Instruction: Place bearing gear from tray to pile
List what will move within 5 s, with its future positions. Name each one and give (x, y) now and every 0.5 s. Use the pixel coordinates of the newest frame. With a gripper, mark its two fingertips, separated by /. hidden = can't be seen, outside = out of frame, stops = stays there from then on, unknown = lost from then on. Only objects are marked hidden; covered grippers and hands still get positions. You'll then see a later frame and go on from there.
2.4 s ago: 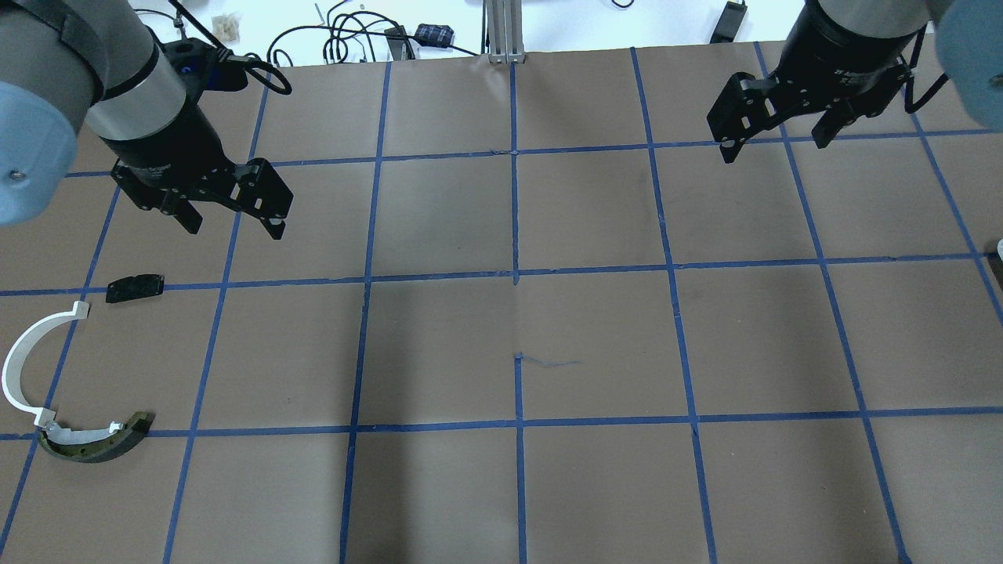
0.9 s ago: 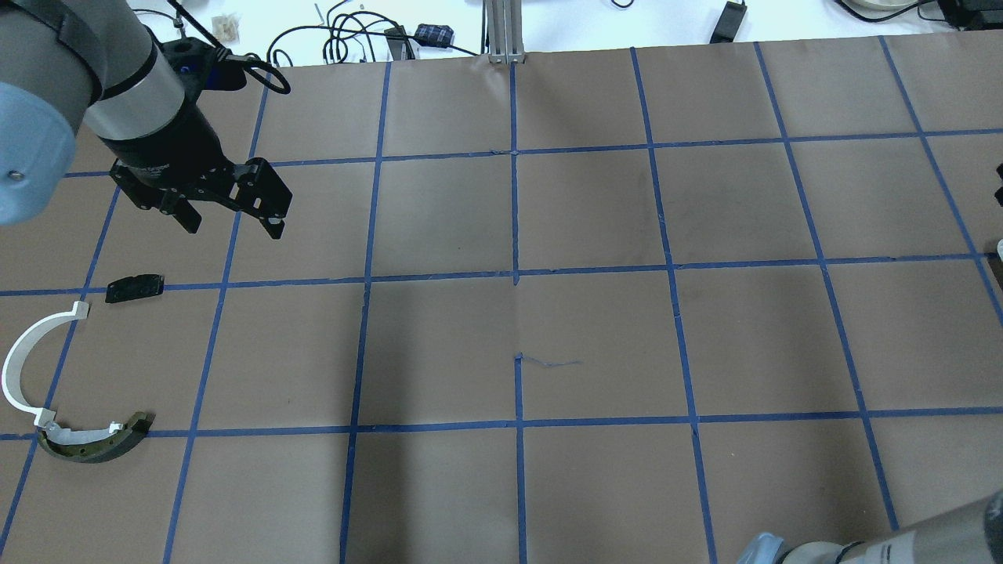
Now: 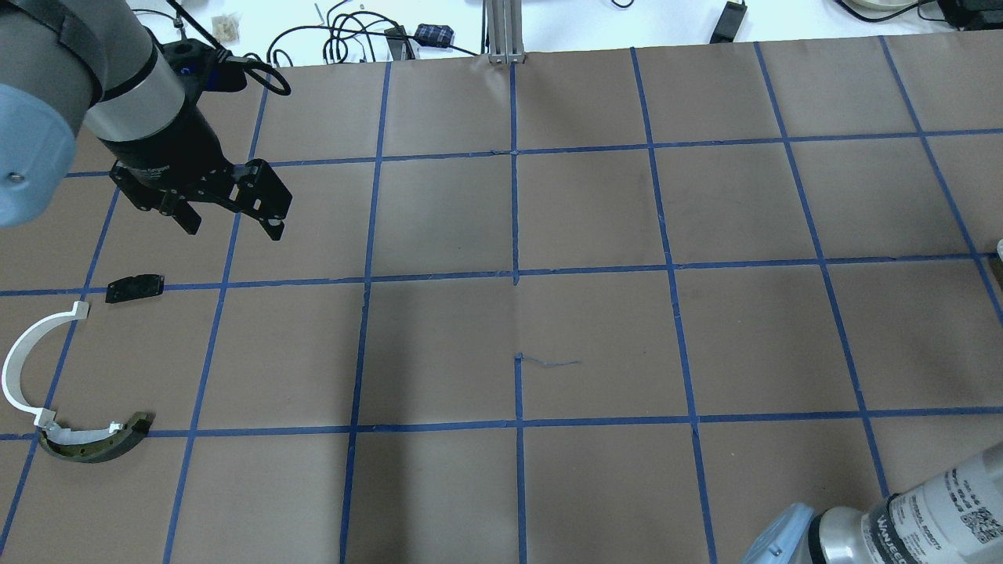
small black bearing gear: hidden hidden hidden hidden hidden hidden hidden hidden (519, 266) (490, 304) (495, 307)
robot's left gripper: (203, 225)/(279, 231) (203, 226)/(279, 232) (203, 226)/(279, 232) (203, 226)/(279, 232) (199, 227)/(276, 233) (200, 228)/(276, 234) (200, 228)/(276, 234) (200, 228)/(277, 235) (203, 228)/(279, 234) (206, 224)/(282, 229) (243, 225)/(313, 231)
robot's right gripper: outside outside outside outside outside outside (963, 213)/(981, 216) (703, 202)/(719, 204) (513, 275)/(528, 276) (475, 297)/(500, 298) (538, 238)/(595, 239)

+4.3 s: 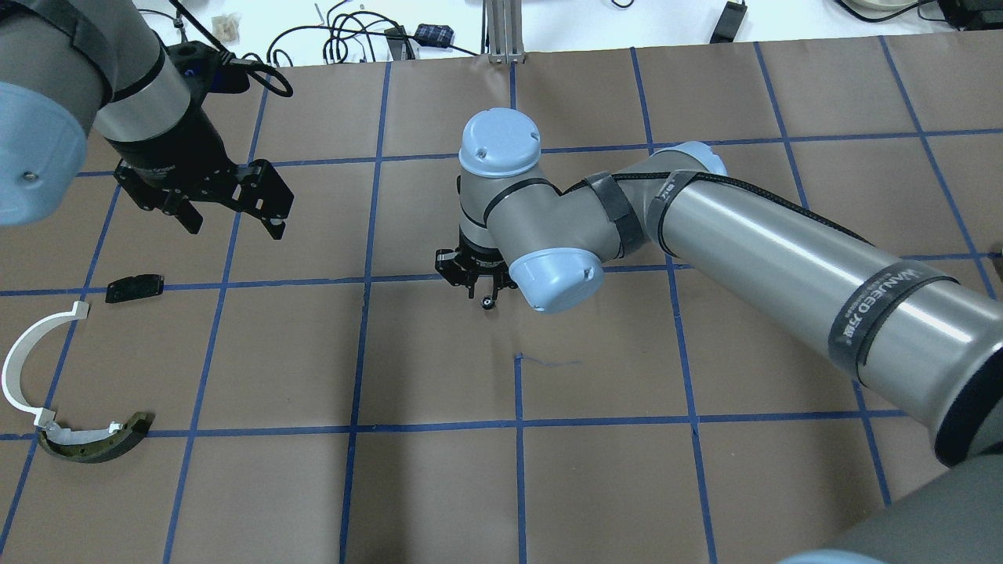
small black bearing gear: (487, 302) (495, 307) (495, 307) (495, 307) (495, 307) (495, 307) (494, 307) (491, 306) (476, 284) (315, 229) (130, 257)
robot's left gripper: (204, 225)/(280, 231) (223, 227)/(296, 231) (316, 223)/(380, 231) (418, 248)/(473, 262) (465, 278)/(515, 296) (470, 287)/(515, 306) (476, 298)/(505, 310) (478, 302)/(500, 311) (474, 287)/(487, 292) (316, 218)/(330, 222) (127, 251)/(141, 253)
robot's right gripper: (480, 297)/(498, 297) (493, 264)/(545, 265) (678, 192)/(740, 192) (920, 182)/(987, 173) outside outside outside outside outside outside outside

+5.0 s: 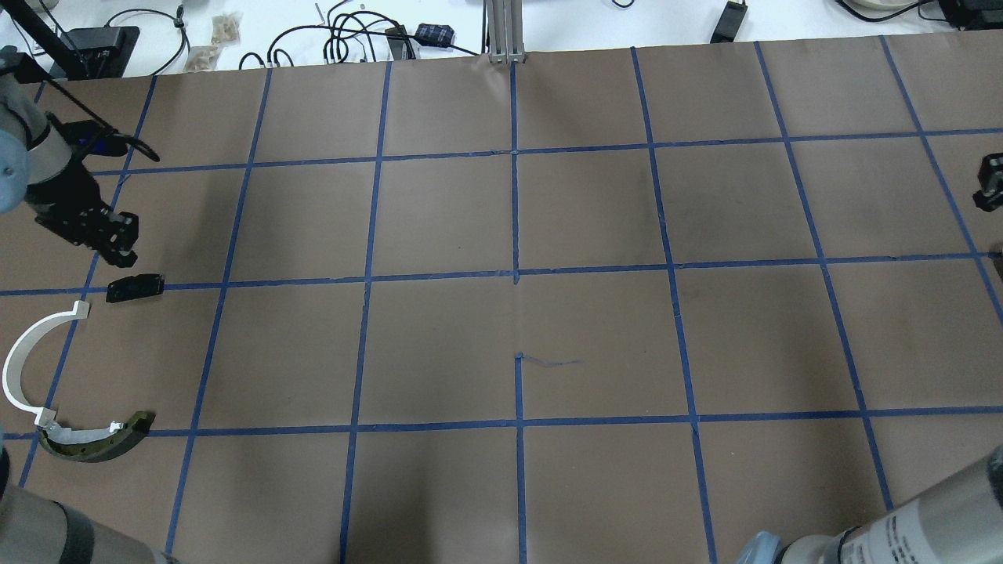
small black bearing gear: (121, 260) (100, 301) (90, 332) (96, 342) (96, 342) (96, 342) hidden hidden hidden hidden hidden
small black bearing gear: hidden hidden (522, 244) (472, 306) (468, 314) stops
robot's left gripper: (122, 255)/(136, 257) (81, 316)/(95, 317) (81, 331)/(94, 331) (76, 333)/(96, 333) (57, 316)/(110, 318) (158, 227)/(212, 236) (309, 213)/(361, 230) (405, 257)/(457, 277) (432, 291)/(481, 310) (440, 303)/(486, 321) (448, 312)/(478, 324)
robot's right gripper: (994, 202)/outside (744, 177)/(760, 179) (513, 249)/(527, 252) (472, 304)/(487, 306) (494, 258)/(546, 265) (633, 167)/(704, 171) (708, 133)/(800, 134) (718, 162)/(808, 152) (737, 172)/(828, 158) (734, 163)/(823, 149) (725, 168)/(812, 152)

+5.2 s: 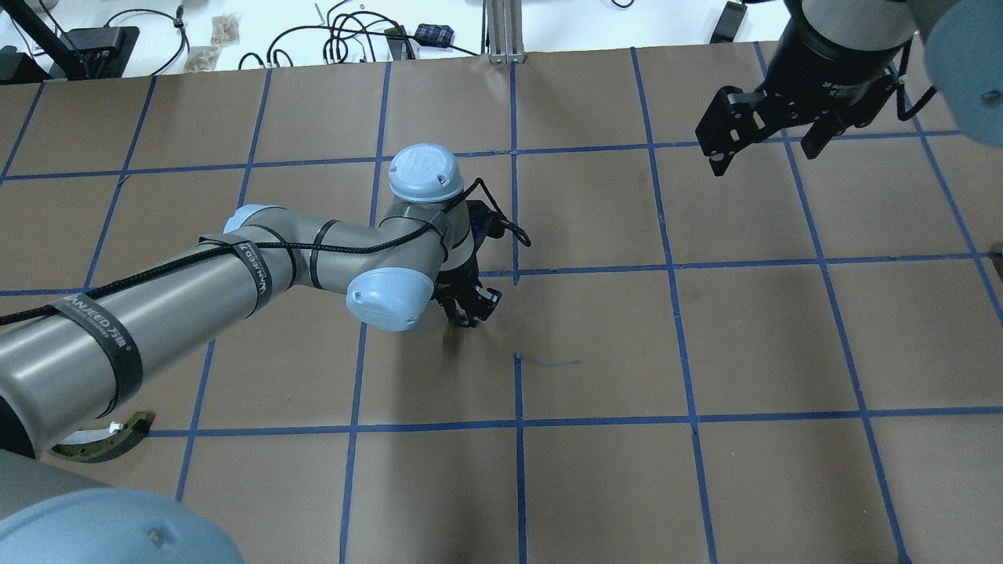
small black bearing gear: (465, 321) (452, 309) (376, 254) (173, 239) (116, 297) (103, 324) (110, 334) (113, 343) (116, 351) stops
robot's left gripper: (450, 314)/(475, 324) (457, 314)/(469, 319) (373, 248)/(387, 251) (166, 237)/(180, 239) (85, 300)/(98, 300) (97, 324)/(110, 324) (94, 334)/(107, 334) (89, 338)/(104, 337) (65, 333)/(116, 331) (73, 278)/(127, 281) (104, 193)/(168, 196)
robot's right gripper: (720, 169)/(806, 153) (717, 170)/(802, 153) (722, 170)/(808, 153) (722, 171)/(808, 155) (726, 171)/(816, 161) (718, 180)/(806, 172) stops

